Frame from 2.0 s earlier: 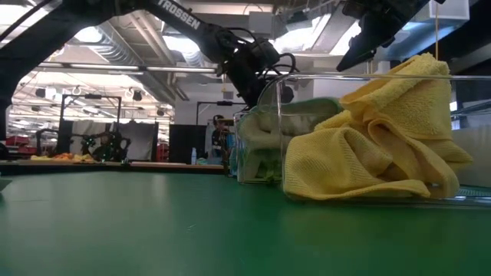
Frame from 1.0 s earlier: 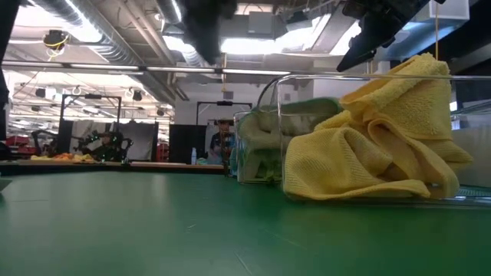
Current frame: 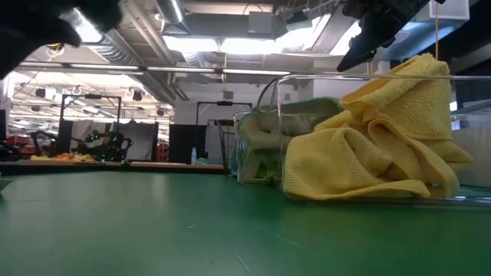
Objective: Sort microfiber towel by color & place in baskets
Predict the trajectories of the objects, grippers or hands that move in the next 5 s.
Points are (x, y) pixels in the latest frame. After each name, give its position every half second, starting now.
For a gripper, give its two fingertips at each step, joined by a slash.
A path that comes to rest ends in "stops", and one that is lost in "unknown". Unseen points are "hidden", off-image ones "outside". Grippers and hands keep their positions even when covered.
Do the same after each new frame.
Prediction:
blue microfiber towel: (2, 184) (2, 184) (2, 184) (2, 175) (3, 177) (7, 178) (8, 179) (38, 172) (117, 90) (214, 25) (281, 35)
robot's left gripper: outside outside outside outside outside outside outside outside (38, 77)/(32, 74) outside (262, 12)/(264, 10)
robot's right gripper: (348, 60)/(343, 68) (348, 60)/(343, 68) (348, 60)/(342, 68) (357, 75)/(348, 84) (375, 50)/(364, 59) (398, 43)/(385, 54) (397, 29)/(388, 41) (391, 49)/(380, 60) (391, 54)/(380, 65) (388, 67)/(377, 77) (396, 62)/(381, 74)

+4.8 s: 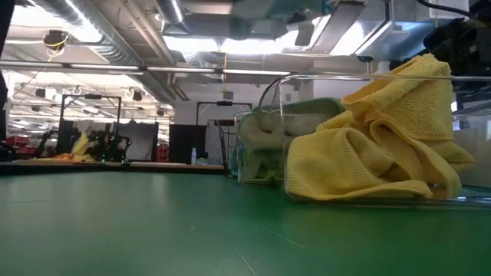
blue microfiber towel: (278, 11) (285, 72) hidden hidden hidden hidden hidden hidden hidden hidden hidden
robot's left gripper: outside (266, 61)/(268, 60) (267, 117)/(268, 117) (267, 146)/(269, 146) (260, 148)/(266, 147) (267, 126)/(274, 124) (269, 75)/(275, 68) outside outside outside outside
robot's right gripper: (391, 66)/(379, 77) (392, 64)/(379, 76) (385, 76)/(377, 86) stops

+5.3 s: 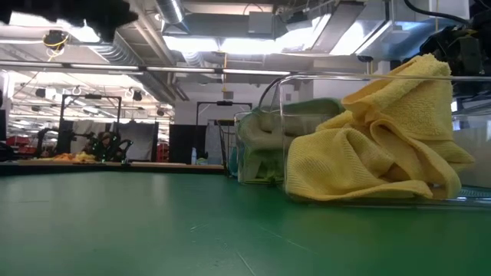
robot's left gripper: (139, 12)/(131, 3) (133, 56)/(124, 50) (123, 59)/(110, 52) (123, 65)/(110, 58) (125, 72)/(114, 66) (125, 81)/(114, 76) (125, 82)/(114, 76) (125, 82)/(114, 76) (123, 63)/(112, 56) (122, 56)/(111, 49) (122, 56)/(111, 49)
robot's right gripper: (385, 77)/(377, 86) (385, 77)/(377, 86) (385, 77)/(377, 86) (385, 77)/(377, 86) (385, 77)/(377, 86) (385, 77)/(377, 86) (385, 77)/(377, 86) (385, 77)/(377, 86) (387, 64)/(378, 74) stops

